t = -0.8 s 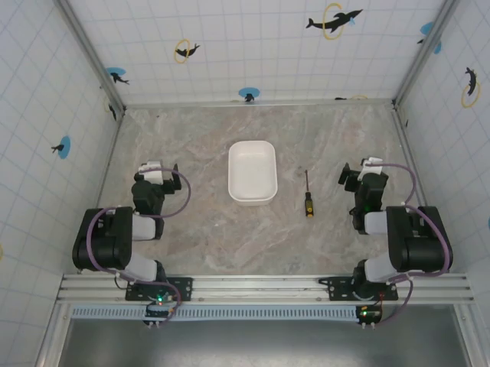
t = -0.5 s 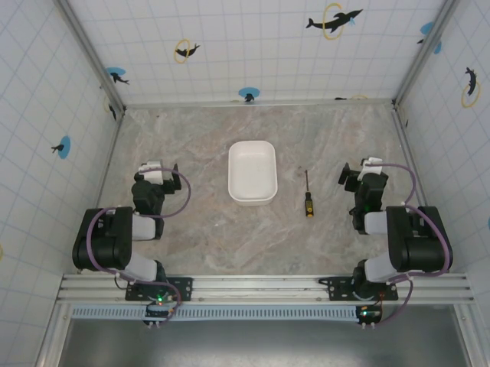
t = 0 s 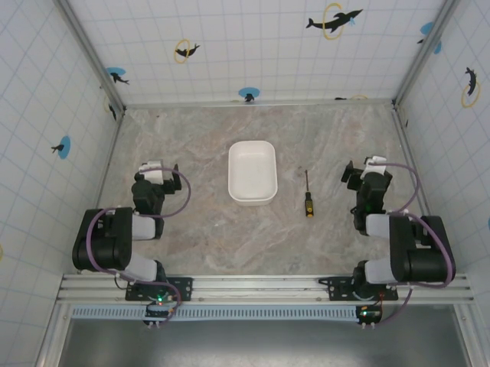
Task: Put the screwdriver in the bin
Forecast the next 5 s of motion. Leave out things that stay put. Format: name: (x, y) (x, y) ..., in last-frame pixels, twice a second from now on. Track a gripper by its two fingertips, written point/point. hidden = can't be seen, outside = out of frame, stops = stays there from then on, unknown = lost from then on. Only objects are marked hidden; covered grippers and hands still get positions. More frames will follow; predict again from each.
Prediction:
black and yellow screwdriver: (309, 196) (309, 196) (309, 196) (309, 196) (309, 196) (308, 195) (306, 189) (295, 173) (268, 144) (256, 155) (252, 172)
robot's left gripper: (150, 166)/(176, 166) (163, 154)/(189, 158) (181, 174)/(202, 174) (195, 185)/(214, 185) stops
robot's right gripper: (351, 162)/(379, 168) (342, 146)/(370, 151) (306, 184)/(332, 186) (300, 204)/(322, 205) (299, 204)/(315, 204) (302, 206)/(312, 205) (304, 206)/(311, 206) (298, 173)/(305, 174) (267, 146)/(274, 147) (250, 173)/(257, 173) (249, 184)/(256, 185)

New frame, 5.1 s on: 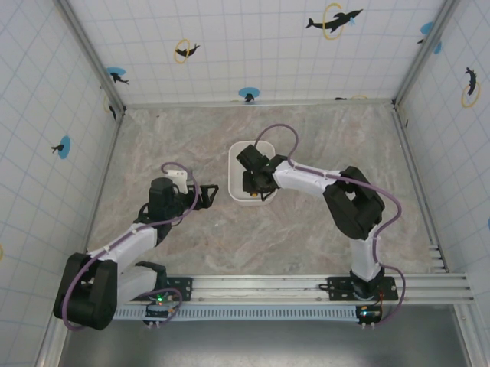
robot's left gripper: (197, 187)/(217, 187) (197, 188)/(217, 188) (198, 188)/(217, 189) (197, 188)/(217, 188) (191, 174)/(213, 177) (179, 162)/(204, 167) (168, 155)/(196, 160) (159, 157)/(187, 160) (155, 160)/(182, 162) (150, 164)/(176, 164) (151, 166)/(177, 166)
robot's right gripper: (250, 186)/(256, 186) (250, 187)/(256, 187) (248, 187)/(257, 187) (244, 182)/(258, 182) (260, 156)/(277, 153) (334, 152)/(352, 154) (358, 167)/(374, 172) (365, 163)/(382, 169) (364, 164)/(380, 170) (362, 166)/(378, 171) (357, 166)/(374, 170)

